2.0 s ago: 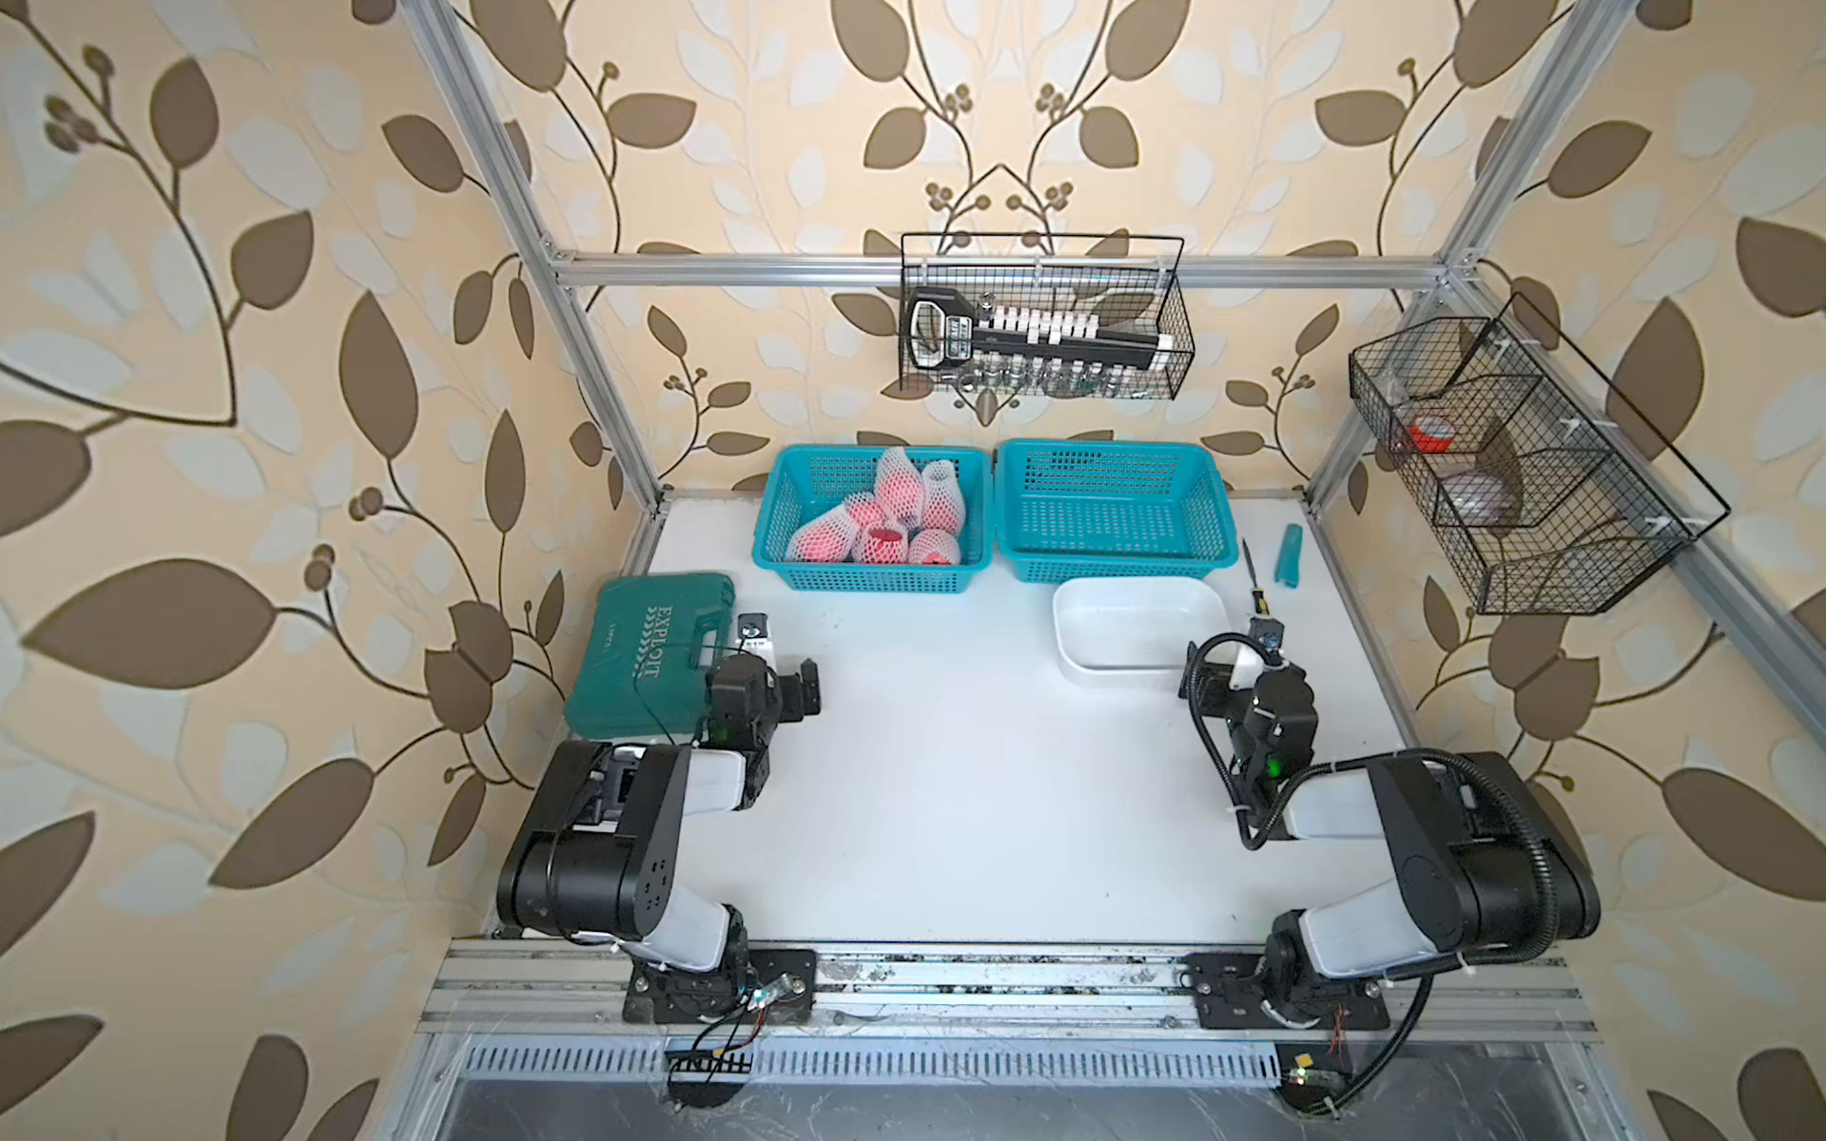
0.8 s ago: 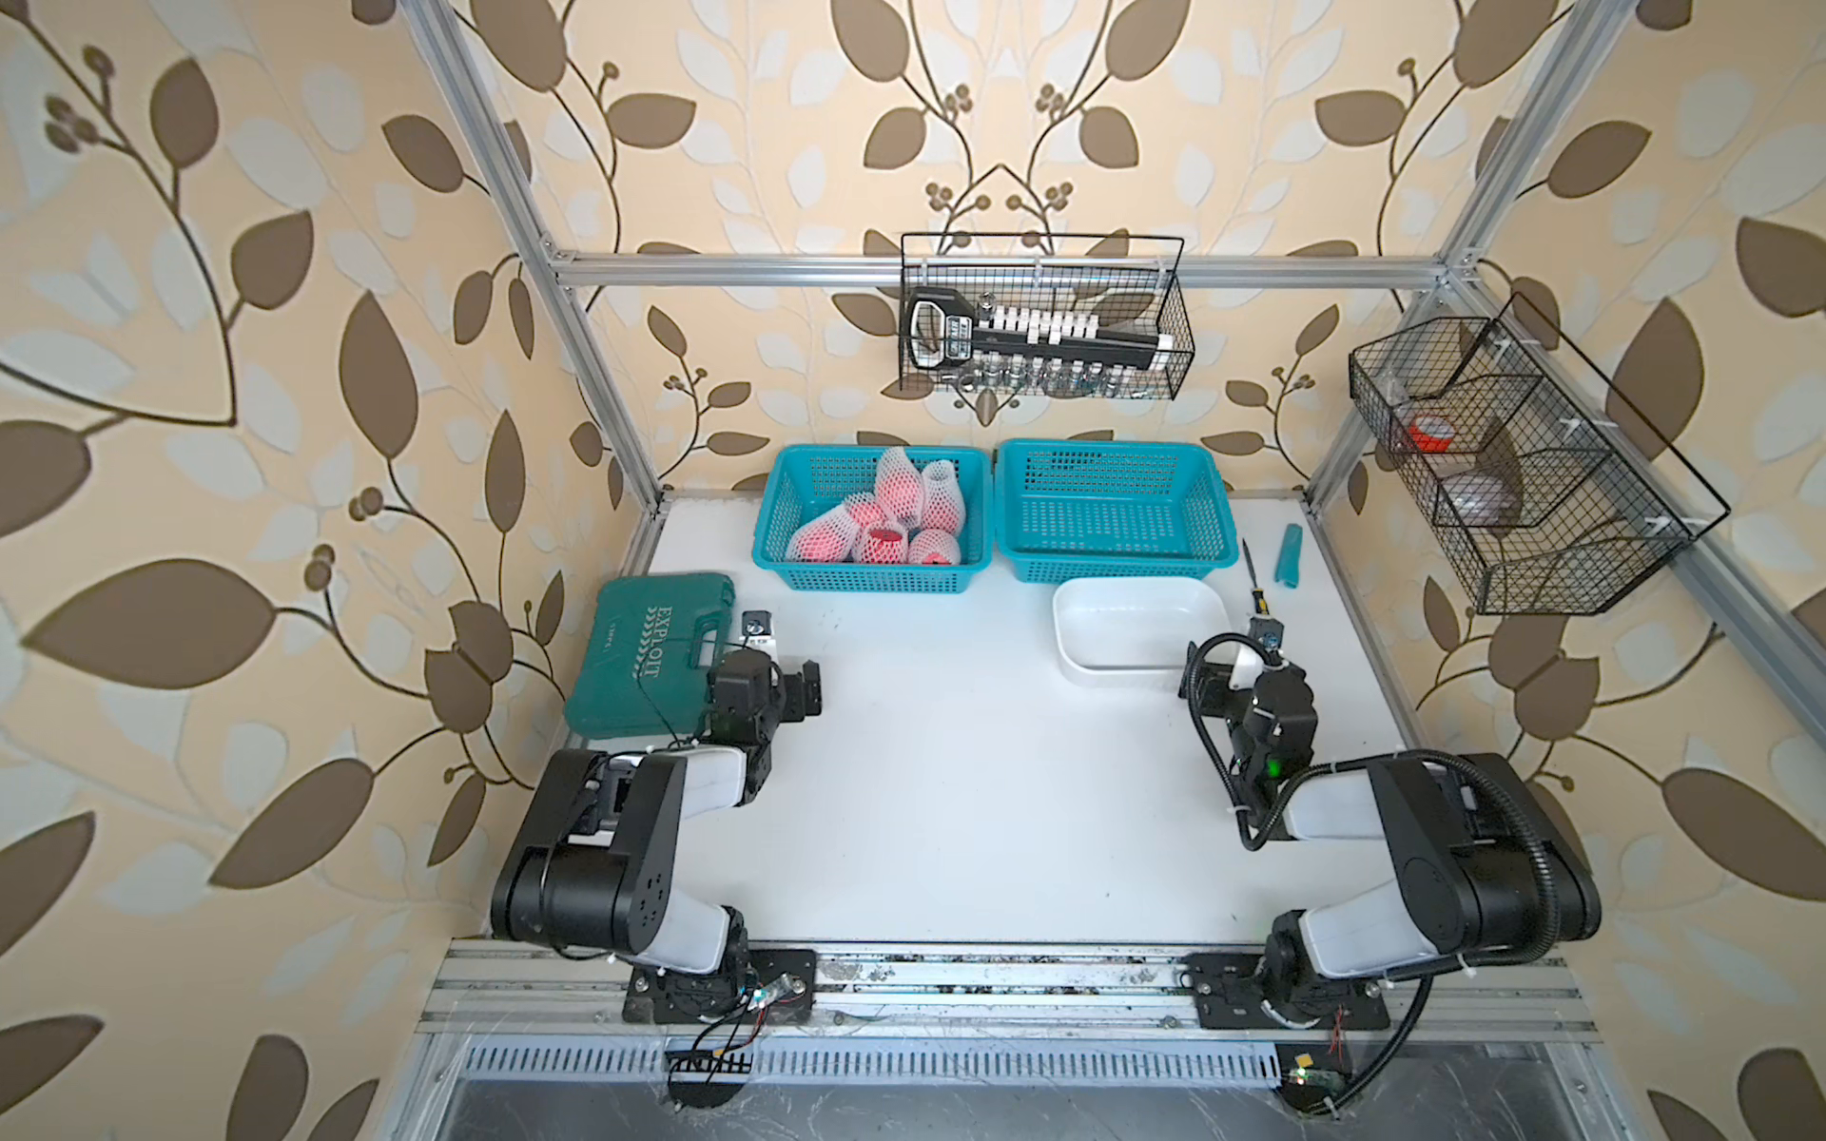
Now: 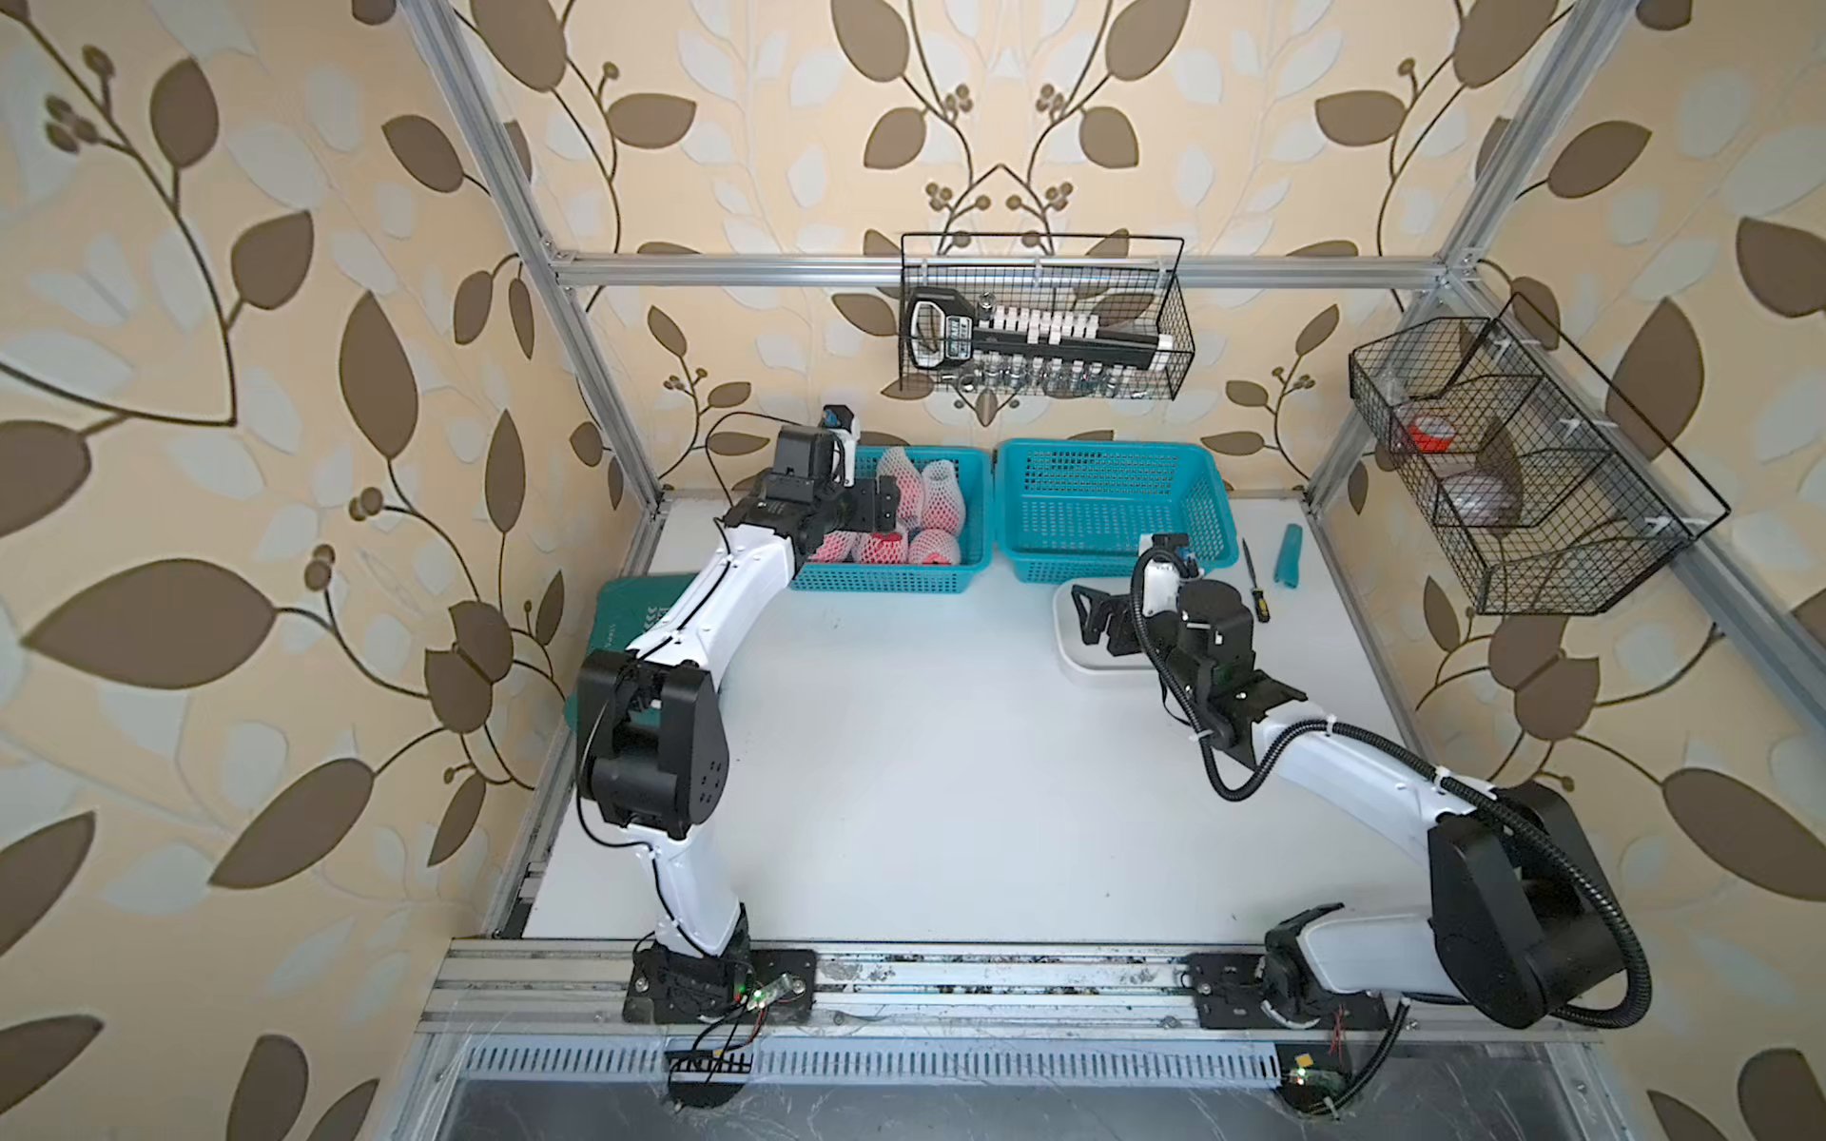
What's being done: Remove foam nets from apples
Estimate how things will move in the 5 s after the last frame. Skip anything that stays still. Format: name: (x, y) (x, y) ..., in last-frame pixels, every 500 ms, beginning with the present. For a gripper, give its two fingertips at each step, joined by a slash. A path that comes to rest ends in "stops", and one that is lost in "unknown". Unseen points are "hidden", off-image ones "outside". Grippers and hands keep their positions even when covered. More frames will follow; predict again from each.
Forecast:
robot's left gripper: (834, 491)/(895, 495) (855, 509)/(910, 517) (863, 491)/(916, 501) (903, 506)/(954, 518) (913, 528)/(962, 538) (930, 537)/(973, 548) stops
robot's right gripper: (1075, 589)/(1138, 583) (1078, 600)/(1141, 591) (1074, 599)/(1134, 592) (1064, 622)/(1124, 613) stops

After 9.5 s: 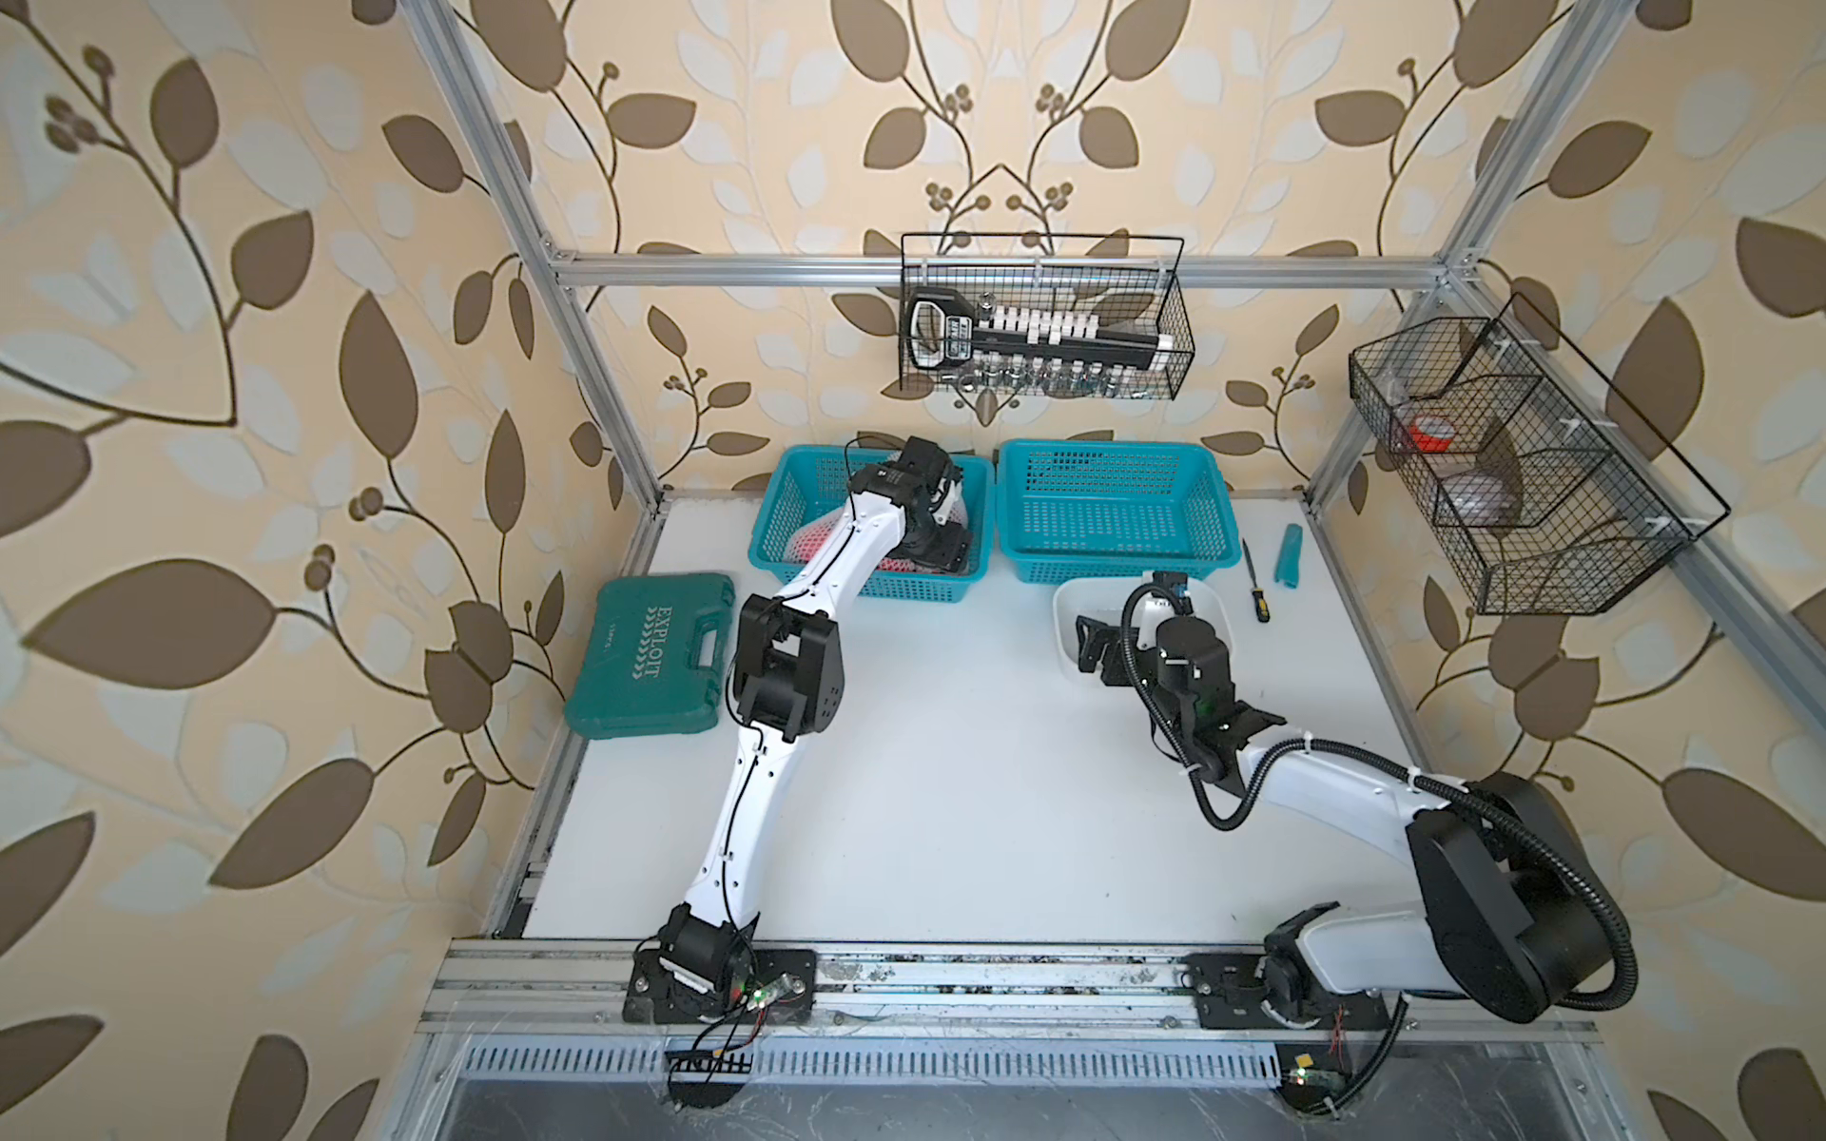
robot's left gripper: (921, 554)/(965, 566) (927, 558)/(968, 567) (934, 552)/(970, 561) (936, 550)/(969, 559) (937, 543)/(965, 550) (936, 516)/(968, 525) (926, 524)/(980, 538) (934, 543)/(977, 554) stops

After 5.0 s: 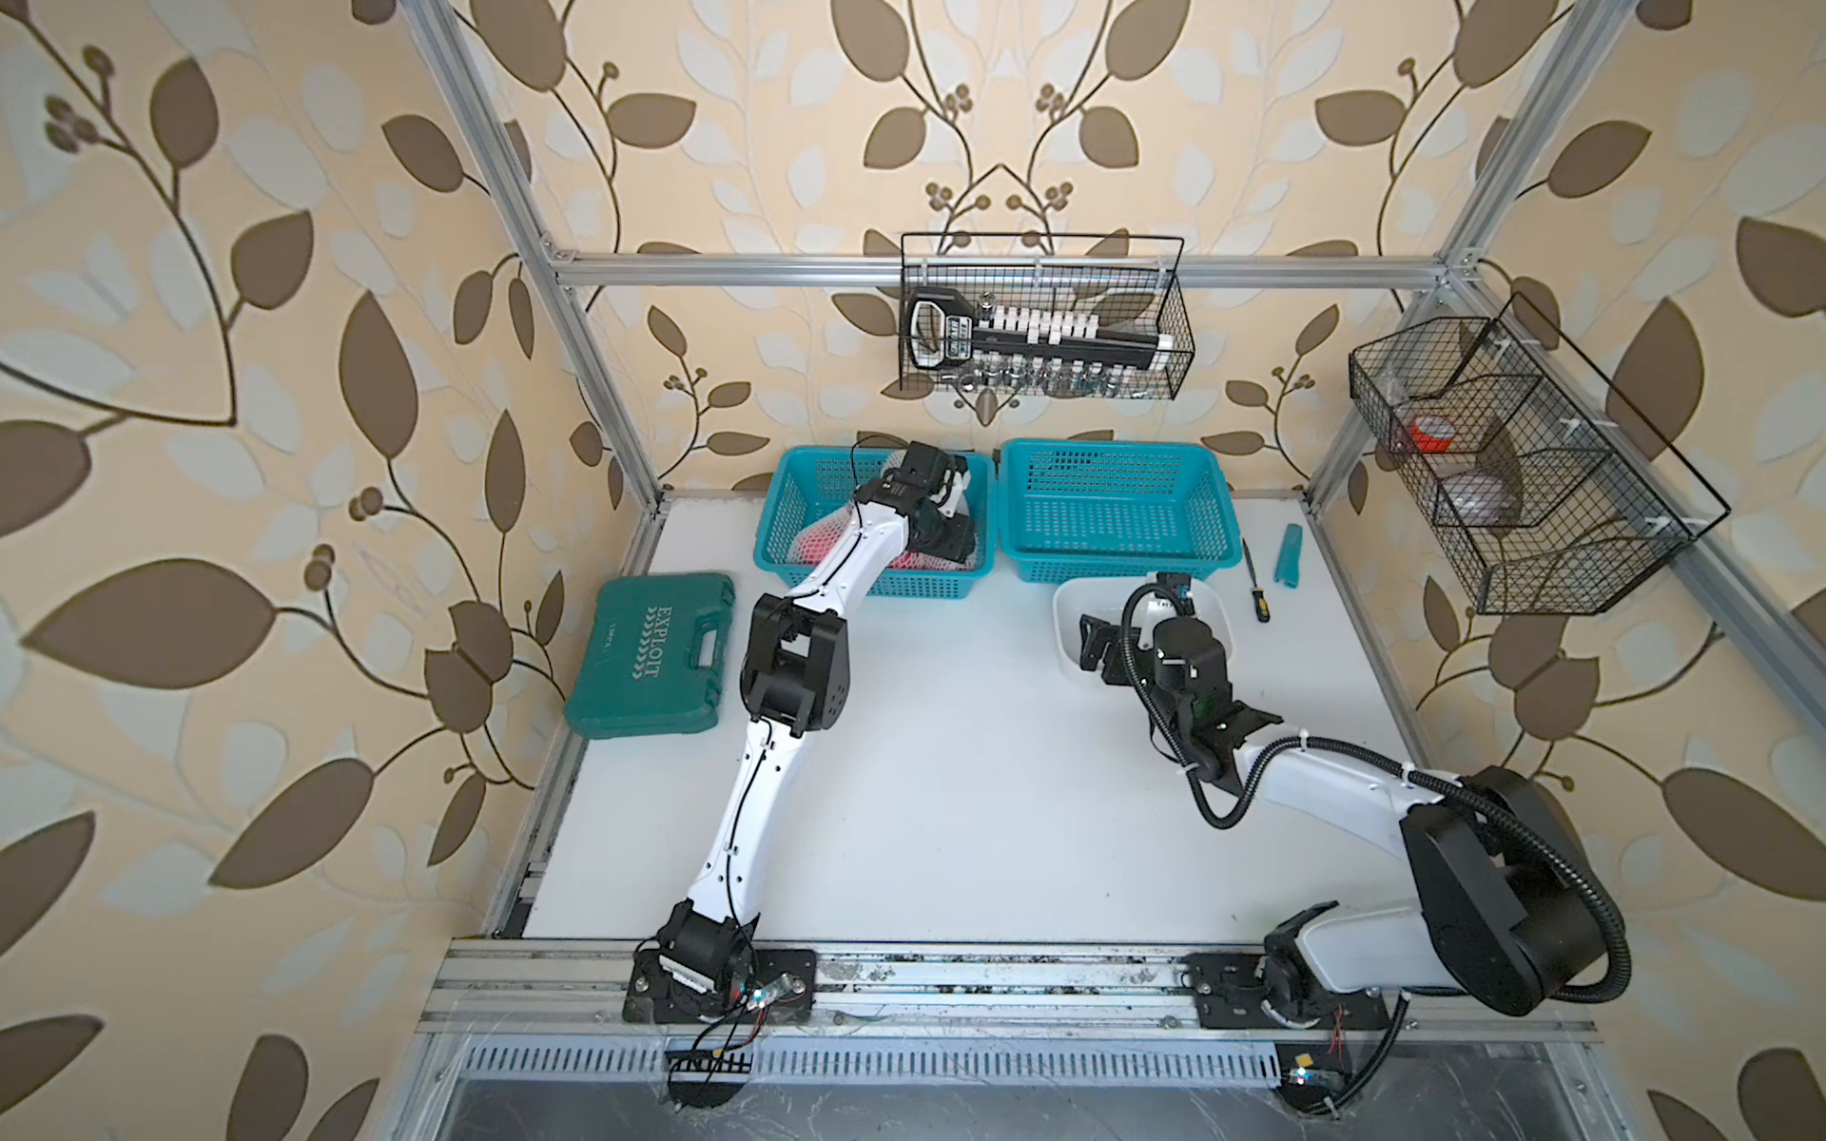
robot's left gripper: (941, 540)/(974, 549) (942, 536)/(966, 543) (941, 523)/(965, 530) (929, 524)/(977, 540) (936, 544)/(976, 557) (942, 540)/(973, 550) (942, 525)/(969, 535) (942, 523)/(972, 534) (950, 525)/(966, 532) (943, 478)/(967, 488) (932, 518)/(985, 536)

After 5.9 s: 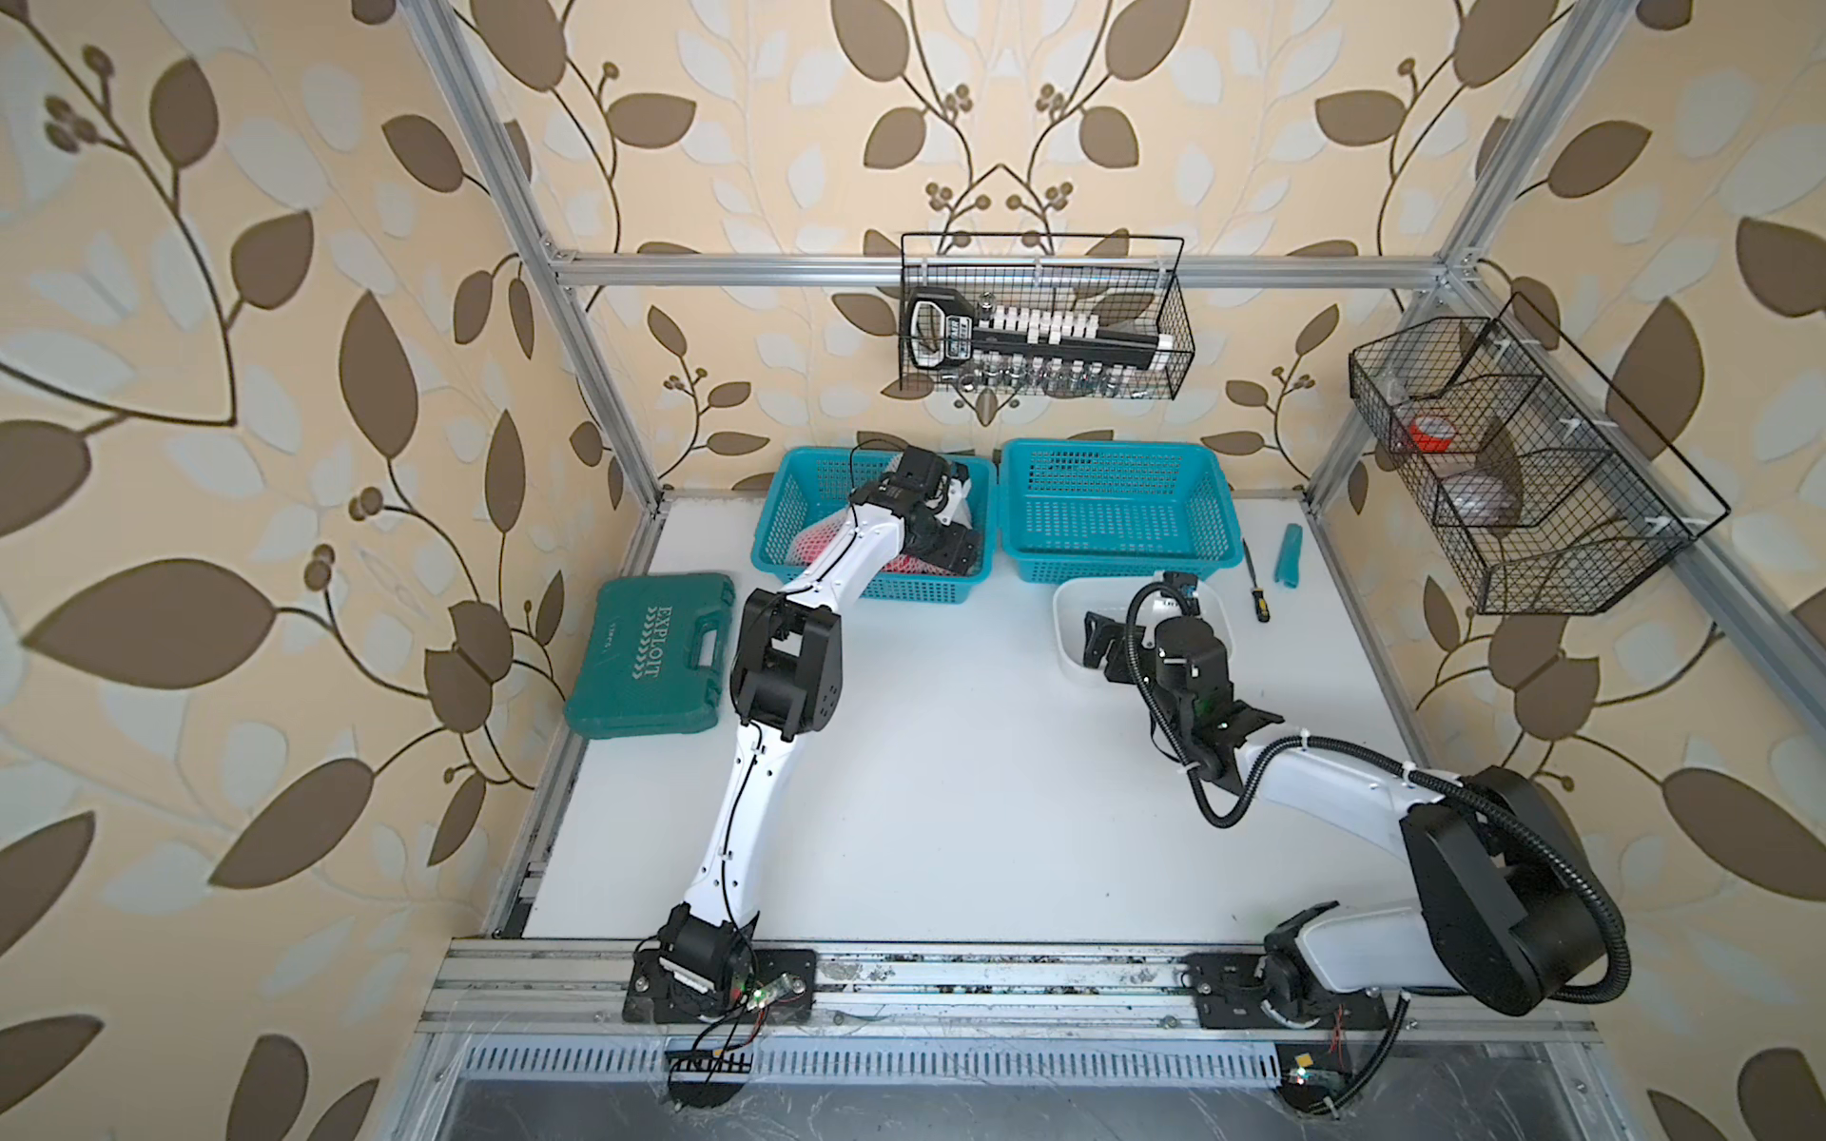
red apple: (950, 551) (948, 547) (948, 536) (963, 558) (995, 647) (1023, 717) (1026, 712) (1022, 719) (1024, 722) (1030, 745) (1030, 759)
white foam net: (950, 548) (950, 541) (951, 526) (966, 547) (998, 638) (1025, 709) (1026, 702) (1022, 706) (1024, 710) (1027, 722) (1021, 659)
robot's left gripper: (930, 543)/(975, 559) (935, 545)/(969, 558) (935, 504)/(971, 518) (929, 548)/(968, 562) (984, 721)/(1016, 750) (997, 699)/(1042, 747) (983, 682)/(1033, 739) (946, 714)/(998, 768) (939, 717)/(991, 770) (935, 712)/(988, 764) (932, 706)/(987, 755)
robot's right gripper: (1089, 617)/(1155, 626) (1092, 615)/(1158, 626) (1092, 615)/(1158, 626) (1092, 616)/(1158, 627) (1097, 615)/(1162, 628) (1099, 643)/(1163, 651) (1070, 667)/(1122, 654) (997, 632)/(1063, 622) (1000, 669)/(1052, 658) (1004, 662)/(1007, 661) (1025, 630)/(1027, 630)

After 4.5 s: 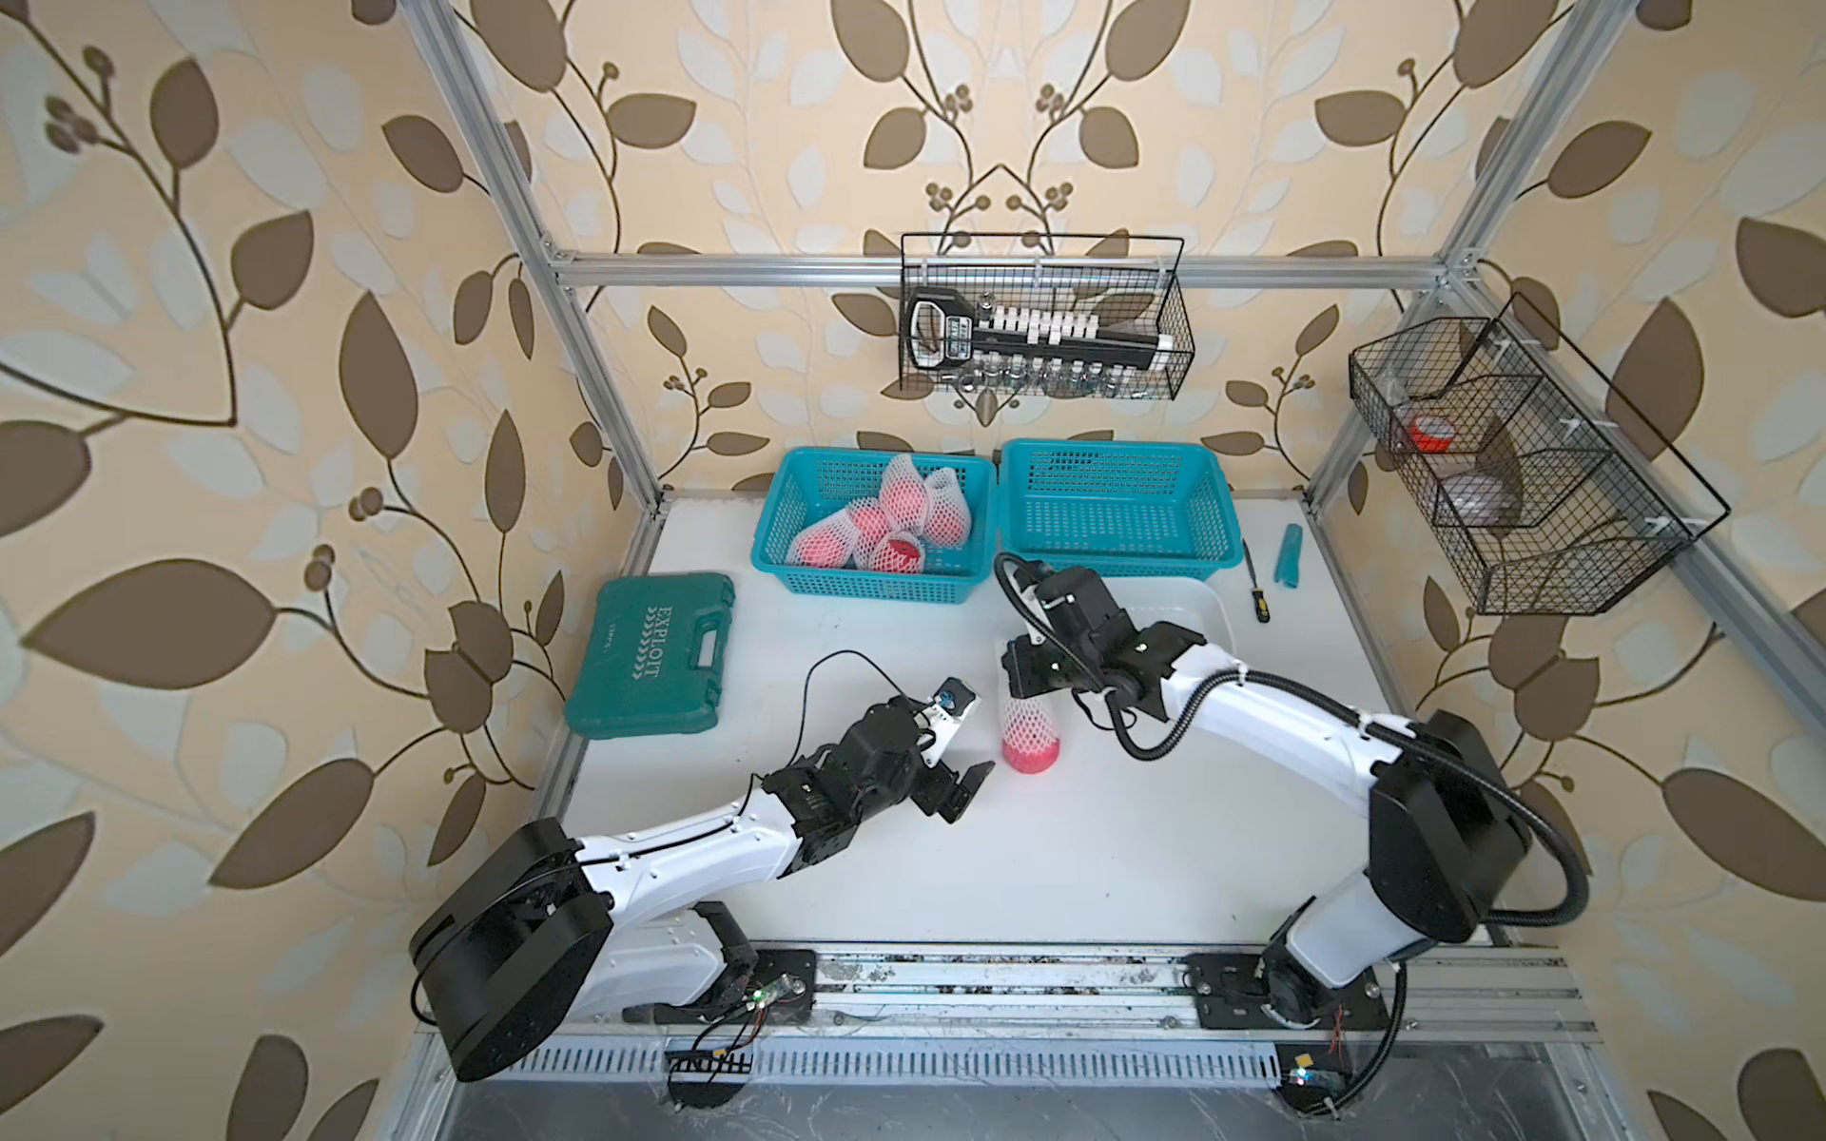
red apple: (1030, 745) (1030, 759) (1030, 759) (1030, 759) (1030, 759) (1030, 759) (1030, 759) (1030, 759) (1028, 757) (1038, 693) (1140, 573)
white foam net: (1027, 722) (1021, 659) (1062, 650) (1103, 642) (1144, 633) stops
robot's left gripper: (935, 712)/(988, 764) (932, 706)/(987, 755) (955, 674)/(1006, 717) (963, 678)/(1010, 721) (963, 681)/(1009, 721) (959, 687)/(1005, 722) (925, 725)/(982, 758) (907, 780)/(966, 807) (906, 788)/(967, 815) (901, 743)/(963, 774) (977, 601)/(1040, 631)
robot's right gripper: (1004, 662)/(1007, 661) (1025, 631)/(1027, 630) (1166, 579)/(1168, 581) (1139, 590)/(1151, 608) (1152, 595)/(1196, 627) (1153, 610)/(1217, 629) (1001, 711)/(1055, 686) (999, 764)/(1056, 735) (1007, 772)/(1041, 753) (1018, 698)/(1052, 689) (1151, 493)/(1183, 508)

